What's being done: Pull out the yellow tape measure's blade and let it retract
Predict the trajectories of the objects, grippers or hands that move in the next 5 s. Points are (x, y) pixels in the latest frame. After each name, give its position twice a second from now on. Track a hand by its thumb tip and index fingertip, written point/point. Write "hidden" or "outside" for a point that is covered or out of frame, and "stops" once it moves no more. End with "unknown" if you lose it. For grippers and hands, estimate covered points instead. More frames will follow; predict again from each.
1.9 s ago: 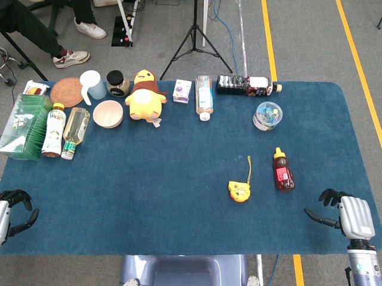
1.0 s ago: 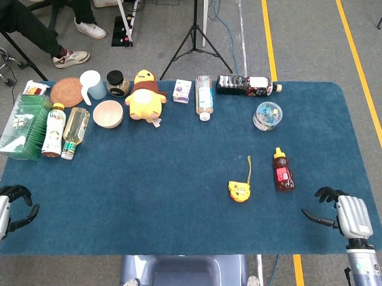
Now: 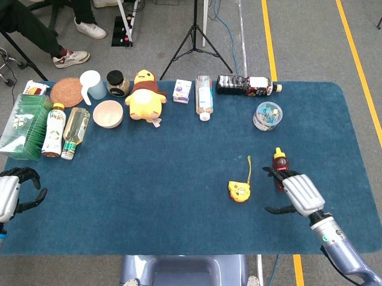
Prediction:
yellow tape measure: (239, 191) (239, 191) (239, 191) (239, 191) (239, 190) (240, 185) (241, 182) (241, 183) (241, 184) (241, 183) (237, 183)
left robot hand: (46, 189)/(39, 188) (51, 179)/(44, 178) (56, 174)/(50, 173) (59, 174)/(52, 173) (57, 176)/(50, 175) (53, 177)/(46, 176) (53, 178)/(45, 177) (51, 180)/(44, 178) (49, 180)/(42, 179) (48, 180)/(41, 179) (58, 181)/(51, 180)
right robot hand: (266, 209)/(263, 169) (244, 208)/(236, 172) (235, 205)/(224, 173) (236, 203)/(227, 173) (236, 202)/(231, 173) (239, 196)/(233, 167) (242, 197)/(236, 168) (242, 200)/(237, 171) (240, 196)/(238, 172) (238, 194)/(238, 172) (233, 194)/(234, 172)

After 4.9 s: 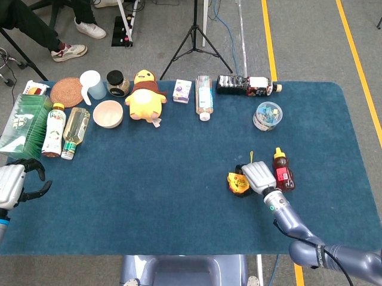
yellow tape measure: (238, 182) (230, 186) (226, 188) (225, 189) (226, 188) (226, 188) (226, 188) (224, 189) (221, 191) stops
left robot hand: (51, 181)/(44, 180) (87, 182)/(81, 179) (129, 183)/(124, 178) (164, 183)/(159, 175) (183, 182)/(176, 174) (193, 183)/(185, 176) (197, 185)/(194, 174) (201, 187)/(203, 173) (205, 188)/(207, 175) (206, 188)/(207, 177) (207, 189)/(206, 180)
right robot hand: (235, 193)/(236, 171) (227, 199)/(228, 175) (223, 202)/(223, 177) (223, 203)/(222, 178) (224, 202)/(223, 176) (224, 202)/(223, 176) (224, 202)/(223, 177) (222, 203)/(221, 178) (220, 204)/(218, 179) stops

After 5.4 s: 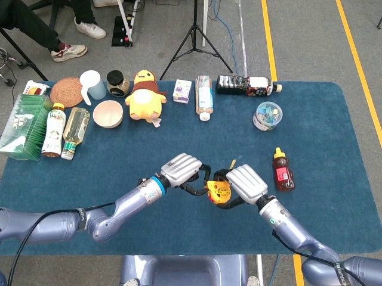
yellow tape measure: (219, 192) (220, 190) (221, 190) (223, 189) (226, 188) (231, 188) (237, 188) (243, 188) (248, 188) stops
left robot hand: (207, 189)/(205, 184) (207, 187)/(200, 184) (206, 185)/(197, 183) (205, 183)/(196, 182) (203, 181)/(194, 181) (195, 181)/(186, 180) (181, 181)/(172, 180) (165, 181)/(156, 181) (150, 182)/(141, 181) (141, 182)/(132, 182) (145, 183)/(136, 182)
right robot hand: (217, 206)/(215, 181) (219, 204)/(217, 179) (220, 203)/(218, 178) (221, 202)/(220, 177) (224, 201)/(223, 176) (229, 201)/(228, 176) (235, 201)/(234, 177) (241, 201)/(240, 177) (246, 201)/(245, 176) stops

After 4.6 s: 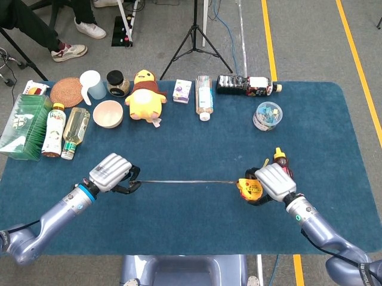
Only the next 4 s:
yellow tape measure: (250, 189) (247, 189) (242, 190) (241, 190) (241, 191) (239, 192) (242, 189) stops
left robot hand: (140, 182)/(131, 182) (146, 183)/(137, 182) (166, 185)/(157, 184) (170, 189)/(175, 172) (152, 181)/(159, 159) (128, 178)/(133, 154) (117, 179)/(121, 155) (101, 179)/(104, 157) (66, 180)/(64, 172)
right robot hand: (248, 202)/(247, 178) (246, 203)/(244, 178) (240, 203)/(239, 179) (240, 203)/(238, 179) (239, 204)/(238, 180) (238, 204)/(236, 181) (241, 199)/(233, 169) (246, 192)/(240, 164) (267, 180)/(269, 165)

